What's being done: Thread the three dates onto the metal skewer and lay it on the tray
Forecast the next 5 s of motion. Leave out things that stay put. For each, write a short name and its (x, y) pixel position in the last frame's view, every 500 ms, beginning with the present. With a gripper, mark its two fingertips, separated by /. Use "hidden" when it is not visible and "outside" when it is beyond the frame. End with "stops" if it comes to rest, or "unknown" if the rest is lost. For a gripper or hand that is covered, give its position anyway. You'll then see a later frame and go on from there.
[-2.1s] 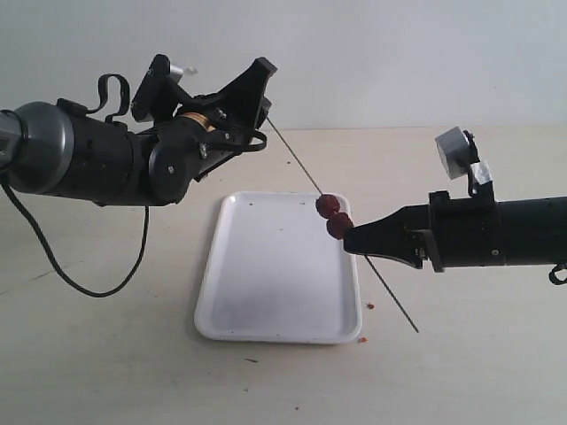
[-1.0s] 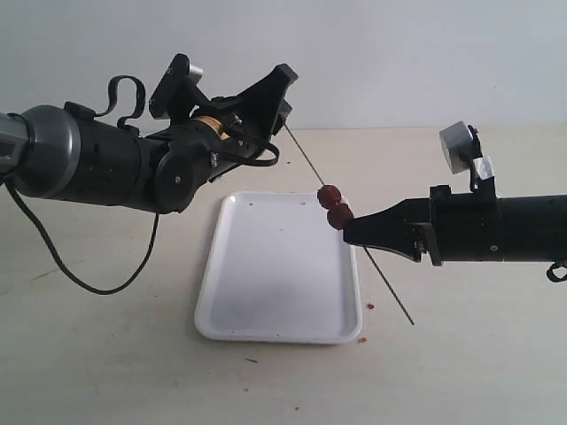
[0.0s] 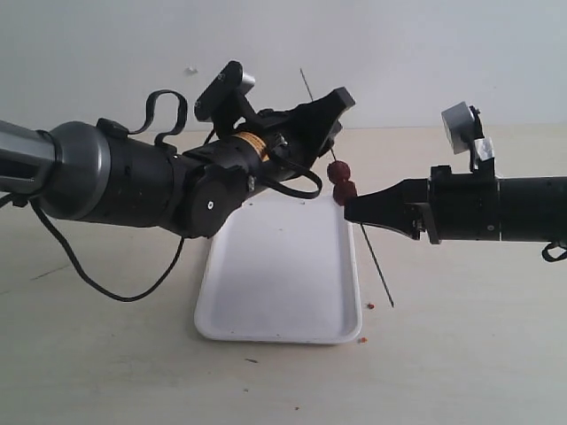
metal skewer: (346, 188) (347, 184) (346, 187) (351, 198) (344, 215) (328, 234) (311, 253) (290, 262) (288, 267) (290, 270) (291, 274)
red date: (345, 192) (345, 189) (346, 192) (348, 200) (340, 213) (325, 231) (310, 249) (290, 258) (288, 263) (289, 265) (291, 267)
red date: (338, 173) (341, 171) (341, 174) (339, 182) (332, 198) (319, 217) (306, 236) (290, 245) (289, 249) stops
red date: hidden hidden hidden (330, 165) (321, 181) (312, 202) (303, 223) (291, 233) hidden hidden hidden
robot's left gripper: (326, 137)/(342, 124) (335, 153)/(353, 140) (320, 164)/(360, 139) (278, 162)/(321, 147) (262, 119)/(280, 119) (180, 167)/(181, 167) (72, 158)/(73, 158) (74, 167)/(75, 167) stops
robot's right gripper: (341, 209)/(342, 210) (342, 203)/(343, 204) (344, 209)/(344, 209) (346, 213)/(347, 213) (351, 216)/(351, 217) (315, 263)/(316, 263) (305, 265)/(306, 266) (286, 276)/(287, 276) (263, 276)/(278, 282) (258, 271)/(291, 283) (250, 255)/(290, 267)

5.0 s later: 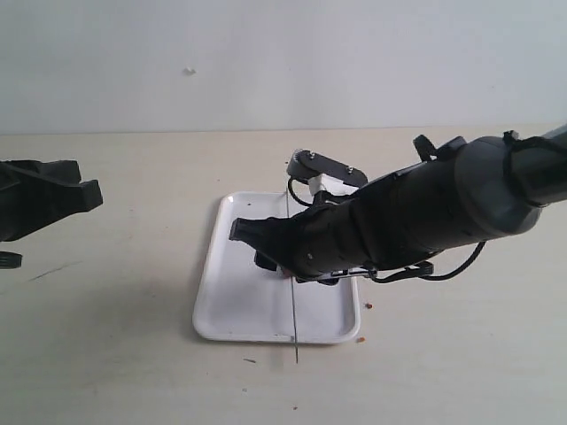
robot's left gripper: (75, 170)/(76, 170) (62, 178)/(63, 178) outside outside outside outside outside outside outside outside outside
robot's right gripper: (250, 255)/(290, 267) (279, 226)/(306, 231) (340, 103)/(341, 103) (524, 59)/(524, 59) outside outside outside outside outside outside outside

